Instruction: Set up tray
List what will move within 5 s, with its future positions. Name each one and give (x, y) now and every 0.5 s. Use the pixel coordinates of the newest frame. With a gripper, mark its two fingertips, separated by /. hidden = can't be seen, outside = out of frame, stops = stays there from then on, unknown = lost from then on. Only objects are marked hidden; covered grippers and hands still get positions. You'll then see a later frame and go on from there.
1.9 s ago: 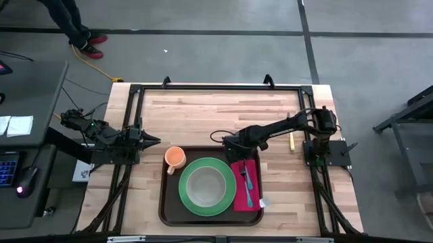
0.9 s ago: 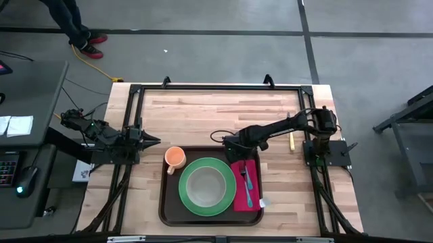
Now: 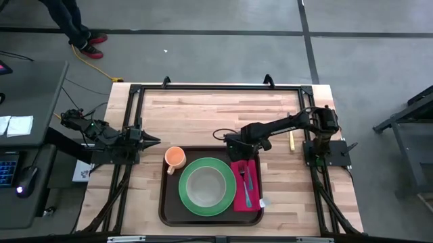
spoon with blue handle: (248, 171) (249, 170) (252, 168) (253, 167) (255, 166) (256, 167) (251, 173) (245, 179) (244, 184) stops
robot's right gripper: (250, 154)/(250, 154) (251, 155)/(251, 155) (254, 153)/(254, 153) (254, 151)/(254, 151) (259, 152)/(259, 152) (260, 152)/(260, 152) (257, 155)/(257, 155) (249, 163)/(249, 163) (245, 170)/(245, 170) stops

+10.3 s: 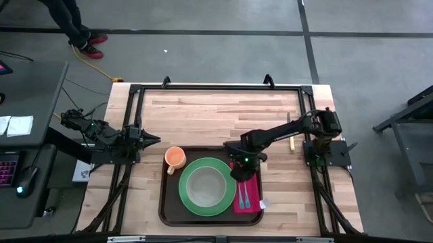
robot's right gripper: (247, 180)/(248, 179) (244, 178)/(245, 177) (244, 180)/(246, 179) (244, 179)/(246, 178) (243, 180)/(247, 178) (242, 181)/(246, 179) (244, 183)/(248, 181) (244, 183)/(247, 180) (243, 182)/(247, 179) (251, 176)/(254, 174) (265, 163)/(270, 160)

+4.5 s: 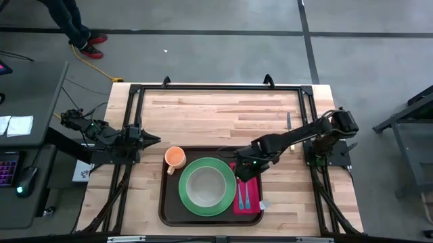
robot's right gripper: (251, 176)/(254, 174) (265, 163)/(270, 160) (281, 149)/(286, 147) (282, 141)/(287, 139) (291, 137)/(296, 135) (297, 138)/(302, 137) (290, 134)/(294, 134) (288, 130)/(293, 130) stops

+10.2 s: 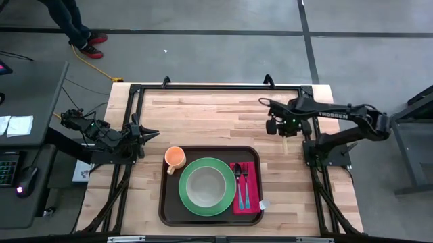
knife with cream handle: (284, 135) (283, 140) (282, 144) (278, 149) (269, 157) (263, 166) (260, 174) (256, 182) stops
robot's right gripper: (283, 135)/(285, 135) (282, 142)/(283, 142) (281, 144)/(283, 144) (276, 150)/(278, 150) (269, 158)/(271, 158) (257, 167)/(259, 167) (252, 175)/(254, 175) (254, 184)/(256, 184) stops

